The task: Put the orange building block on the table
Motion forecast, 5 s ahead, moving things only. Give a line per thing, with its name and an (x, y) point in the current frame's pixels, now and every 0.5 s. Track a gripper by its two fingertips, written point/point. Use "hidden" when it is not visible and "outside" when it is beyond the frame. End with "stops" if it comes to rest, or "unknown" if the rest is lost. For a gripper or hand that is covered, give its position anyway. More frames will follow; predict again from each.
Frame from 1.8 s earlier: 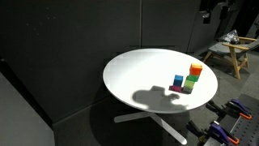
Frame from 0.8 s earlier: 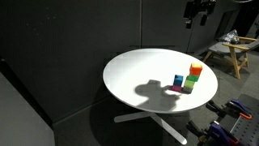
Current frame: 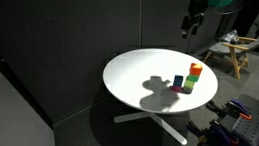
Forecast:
gripper: (194, 35)/(185, 39) (188, 38)/(180, 42) (183, 44)/(176, 48) (180, 48)/(173, 53) (180, 48)/(174, 53) (189, 48)/(182, 53) (201, 50)/(194, 54) (211, 52)/(205, 57) (214, 55)/(208, 60) (212, 59)/(208, 65) (210, 59)/(207, 66)

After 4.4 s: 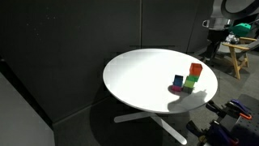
gripper: (213, 58)/(208, 64) (211, 60)/(207, 66) (208, 58)/(207, 65) (207, 57)/(206, 64) (206, 59)/(206, 66) (205, 59)/(205, 66) (205, 60)/(205, 67) (205, 62)/(205, 69) (203, 62)/(202, 69) (201, 63)/(201, 70) (200, 66)/(199, 71)

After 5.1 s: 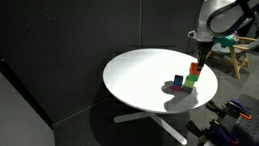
orange building block: (195, 69) (194, 67) (194, 60) (196, 57) (197, 57) (196, 59) (194, 62) (192, 64) (190, 66) stops
gripper: (199, 66)/(199, 71) (199, 64)/(198, 68) (199, 58)/(196, 62) (201, 54)/(197, 58) (203, 54)/(199, 58) (202, 58)/(197, 61) (200, 60)/(196, 63) (198, 63)/(194, 66) (195, 65)/(190, 69) stops

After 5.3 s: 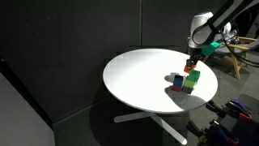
orange building block: (190, 68) (189, 70) (188, 72) (187, 74) (187, 75) (187, 75) (187, 75) (187, 76) stops
gripper: (194, 67)/(190, 70) (193, 68)/(189, 71) (192, 70)/(188, 73) (191, 72)/(187, 74) (191, 73)/(187, 76) (191, 73)/(187, 76) (191, 73)/(187, 76) (191, 74)/(187, 77) (192, 72)/(186, 76) (193, 68)/(186, 73) (193, 64)/(185, 68)

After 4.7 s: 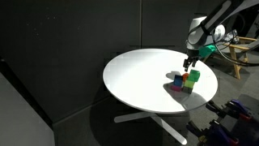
gripper: (193, 67)/(186, 71) (192, 62)/(185, 67) (189, 60)/(182, 64) (186, 61)/(178, 66) (184, 61)/(176, 66) (184, 61)/(176, 66) (182, 60)/(175, 66) (180, 56)/(173, 62) (185, 54)/(177, 59) (195, 51)/(187, 57) (202, 46)/(195, 52)

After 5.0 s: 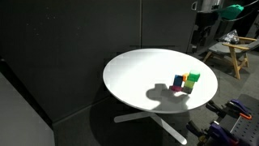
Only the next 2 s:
gripper: (202, 46)/(195, 52) (204, 42)/(196, 46) stops

